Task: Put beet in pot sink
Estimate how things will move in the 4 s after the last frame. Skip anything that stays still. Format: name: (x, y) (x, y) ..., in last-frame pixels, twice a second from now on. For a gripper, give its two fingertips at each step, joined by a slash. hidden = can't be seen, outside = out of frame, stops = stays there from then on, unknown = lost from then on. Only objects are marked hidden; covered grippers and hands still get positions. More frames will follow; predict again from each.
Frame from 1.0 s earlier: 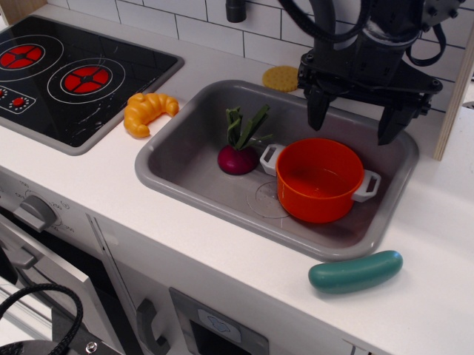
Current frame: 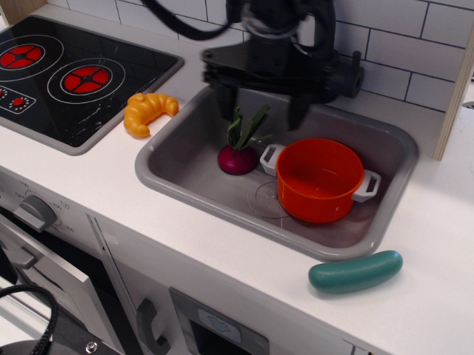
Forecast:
purple beet with green leaves: (240, 146) (240, 146) (240, 146) (240, 145) (251, 127) (271, 114) (317, 136) (341, 156) (334, 182)
black robot gripper: (227, 119)/(293, 129) (203, 122)/(264, 121) (218, 128)/(275, 129) (221, 136)/(261, 137) (238, 122)/(261, 124) (263, 111)/(273, 112) (311, 130)/(322, 131) (334, 149)/(346, 151) (316, 150)/(363, 149)

